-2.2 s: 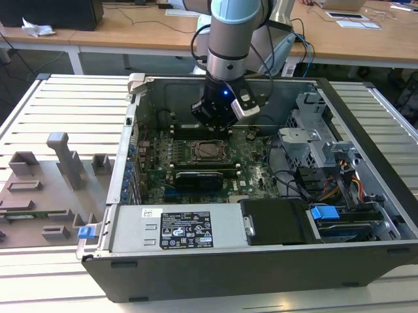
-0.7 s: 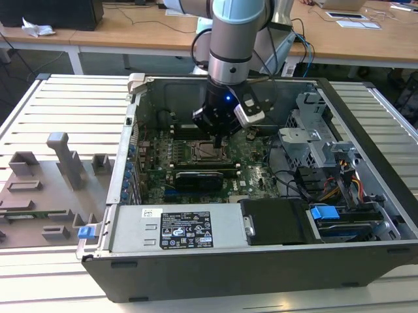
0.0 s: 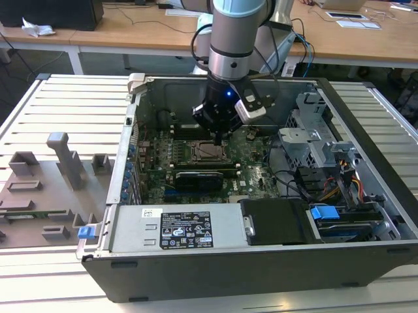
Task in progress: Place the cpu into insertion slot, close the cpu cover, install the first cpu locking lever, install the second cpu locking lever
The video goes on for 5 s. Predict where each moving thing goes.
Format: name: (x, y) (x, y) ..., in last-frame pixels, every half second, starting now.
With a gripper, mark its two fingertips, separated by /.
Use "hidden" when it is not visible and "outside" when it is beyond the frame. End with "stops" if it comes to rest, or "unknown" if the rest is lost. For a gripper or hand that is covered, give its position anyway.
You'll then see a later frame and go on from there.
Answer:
metal cpu locking lever: (221, 138) (221, 138) (221, 138) (221, 138) (222, 140) (222, 142) (223, 143) (223, 145) (224, 148) stops
gripper: (217, 144)/(217, 144) (218, 141)/(218, 141) (218, 141)/(218, 141) (218, 141)/(218, 141) (218, 141)/(218, 141) (224, 141)/(224, 141) (225, 143)/(224, 143) (225, 147)/(225, 147) (226, 150)/(226, 150) (227, 154)/(226, 154) (226, 150)/(226, 150)

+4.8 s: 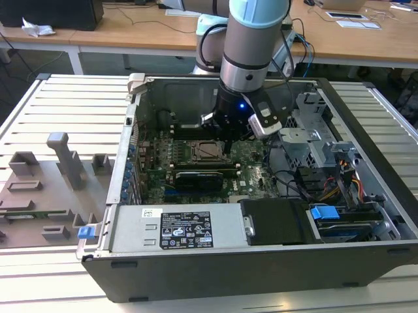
gripper: (226, 152)/(226, 152) (225, 151)/(225, 151) (224, 155)/(223, 155) (220, 159)/(219, 159) (213, 159)/(213, 159) (206, 159)/(205, 159) (196, 161)/(196, 161) (193, 163)/(193, 163) stops

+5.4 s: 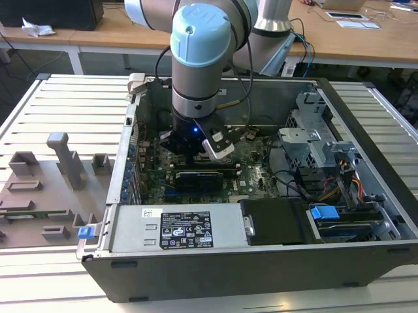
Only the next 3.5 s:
gripper: (190, 162)/(189, 162) (189, 160)/(189, 160) (190, 154)/(189, 154) (192, 151)/(192, 151) (201, 150)/(200, 150) (211, 149)/(211, 149) (212, 146)/(211, 146) (212, 143)/(212, 143)

